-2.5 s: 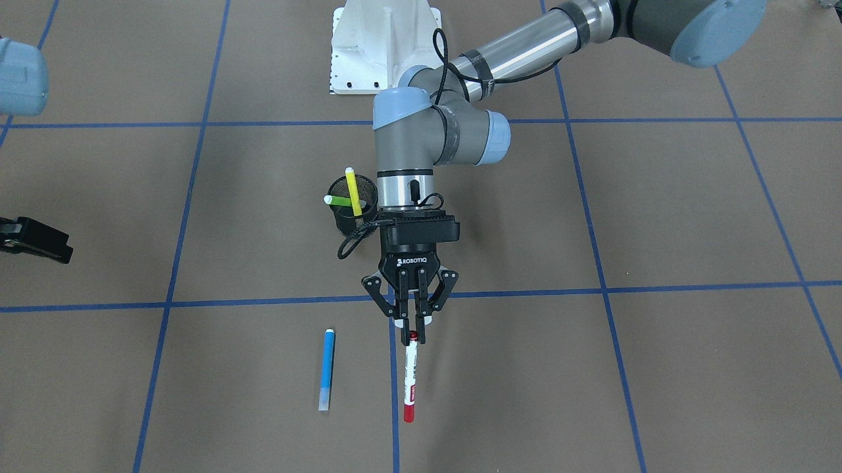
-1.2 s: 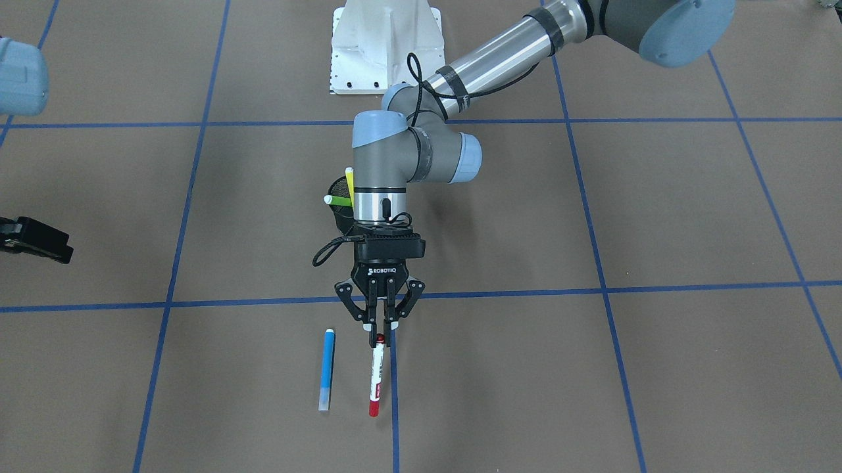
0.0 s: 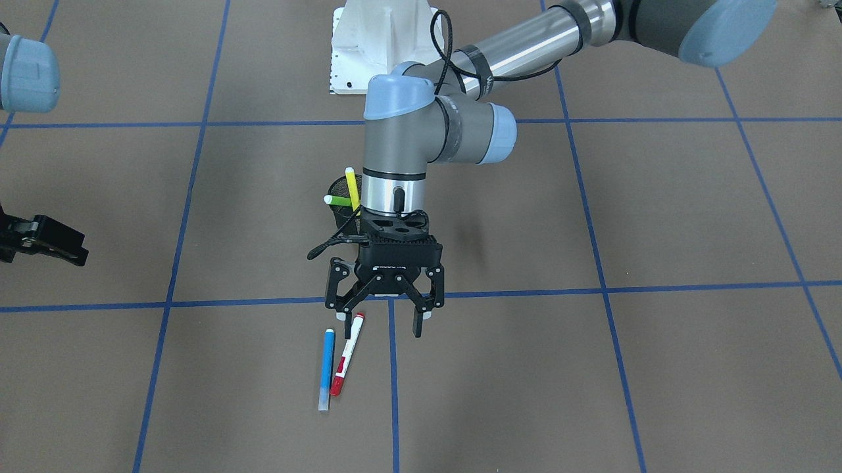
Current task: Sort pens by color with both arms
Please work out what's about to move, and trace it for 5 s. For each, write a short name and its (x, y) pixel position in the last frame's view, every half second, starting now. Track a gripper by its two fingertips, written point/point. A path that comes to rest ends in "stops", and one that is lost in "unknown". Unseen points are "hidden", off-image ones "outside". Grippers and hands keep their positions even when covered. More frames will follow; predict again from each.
robot's left gripper: (415, 336)/(351, 337) (473, 334)/(407, 338) (557, 346)/(493, 351) (628, 330)/(573, 336) (655, 311)/(605, 315) stops
robot's right gripper: (83, 259)/(16, 257) (97, 255)/(38, 252) (135, 228)/(80, 227) (223, 206)/(171, 198) (285, 209)/(235, 193) (324, 205)/(276, 190) (340, 200)/(292, 188) (351, 204)/(305, 196) (348, 204)/(311, 197) (345, 203)/(314, 198) (346, 200)/(320, 196)

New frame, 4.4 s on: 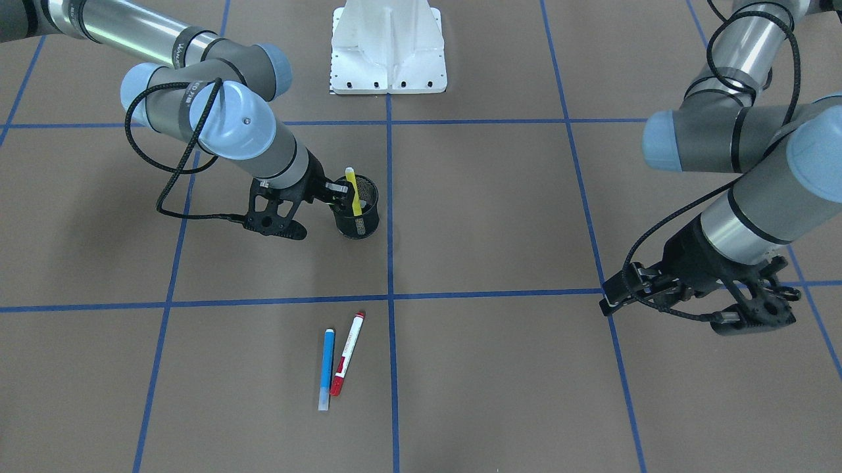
green highlighter pen: (347, 202) (348, 201) (349, 199) (350, 205) (348, 236) (347, 266) (347, 297) (355, 330) (366, 347) (370, 350) (375, 354)
robot's right gripper: (345, 203)/(313, 198) (347, 200)/(319, 196) (339, 197)/(330, 196) (338, 193)/(328, 192) (332, 201)/(321, 201) (330, 238)/(319, 239) (350, 278)/(337, 278) (365, 309)/(353, 308) (375, 324)/(363, 323) (385, 322)/(374, 323) (381, 331)/(370, 331)

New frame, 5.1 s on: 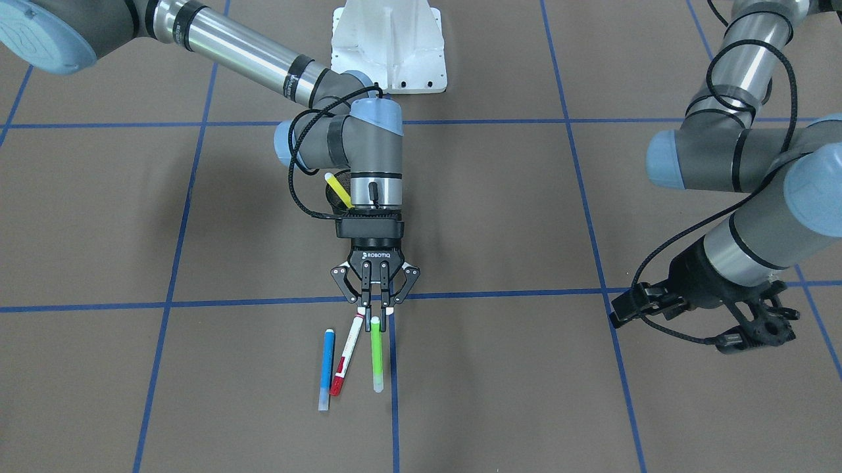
green highlighter pen: (376, 355) (383, 349) (389, 343) stops
robot's left gripper: (662, 316)/(613, 322) (662, 316)/(614, 323) (662, 317)/(614, 323) (647, 322)/(596, 330) (591, 298)/(535, 316) (498, 241)/(448, 267) (423, 202)/(376, 230) (392, 179)/(346, 200) (368, 162)/(325, 180) (361, 168)/(321, 184) (347, 174)/(314, 187)
robot's right gripper: (382, 331)/(370, 331) (387, 335)/(373, 334) (416, 323)/(366, 324) (425, 315)/(363, 323) (328, 336)/(265, 344) (203, 355)/(142, 350) (163, 356)/(103, 349) (162, 356)/(102, 350) (160, 356)/(99, 351) stops

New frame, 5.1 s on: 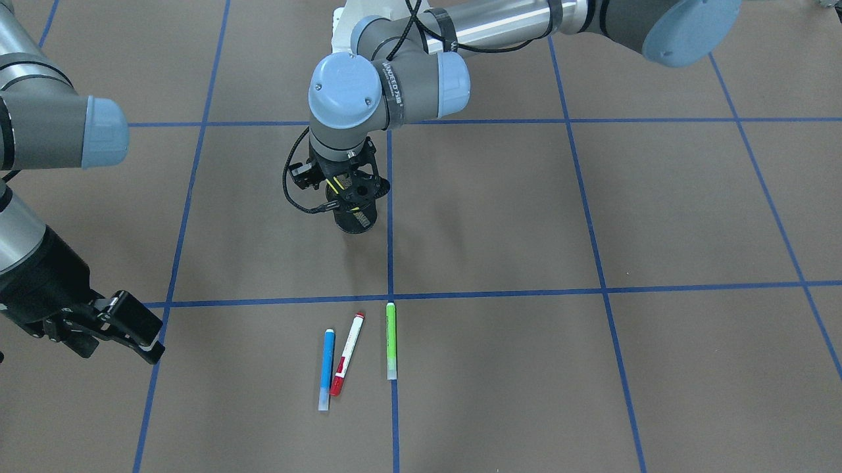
yellow highlighter pen: (347, 200) (347, 200) (347, 200) (347, 200) (347, 201) (345, 203) (345, 196) (349, 184) (358, 179) (367, 173) (408, 227)
robot's left gripper: (345, 174)/(314, 185) (339, 175)/(318, 182) (337, 173)/(318, 180) (337, 174)/(319, 180) (337, 175)/(322, 180) (335, 176)/(325, 180) (334, 171)/(325, 174) (335, 147)/(326, 151) (339, 124)/(330, 128) (351, 136)/(341, 140) (393, 189)/(383, 193)

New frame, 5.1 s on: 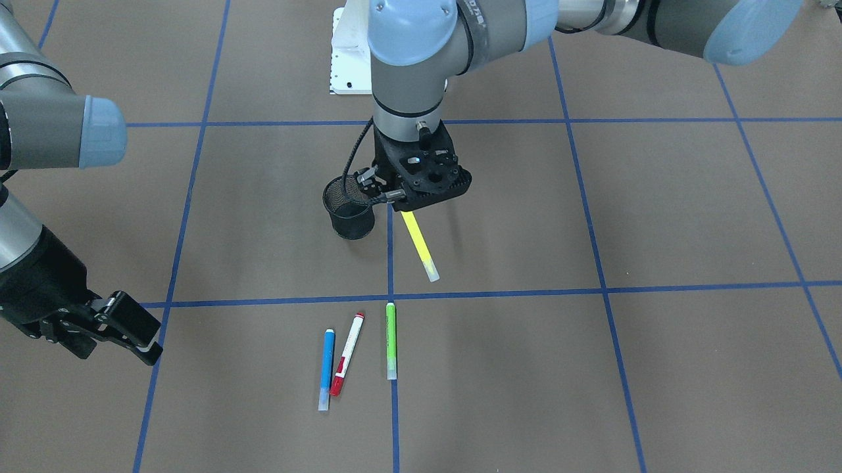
yellow highlighter pen: (418, 242) (431, 286) (443, 329) (446, 354) (439, 359) (435, 361) (433, 360) stops
robot's left gripper: (407, 204)/(397, 207) (439, 269)/(429, 271) (440, 305)/(430, 307) (444, 321)/(434, 322) (440, 328)/(430, 328) (435, 324)/(421, 323) (453, 323)/(403, 322) (536, 342)/(481, 342) (724, 332)/(661, 329) outside/(821, 277) outside
robot's right gripper: (155, 358)/(93, 353) (158, 357)/(96, 353) (161, 356)/(99, 352) (161, 356)/(99, 352) (162, 357)/(100, 353) (163, 356)/(100, 352) (163, 359)/(100, 354) (137, 369)/(72, 364) (35, 365)/outside outside outside

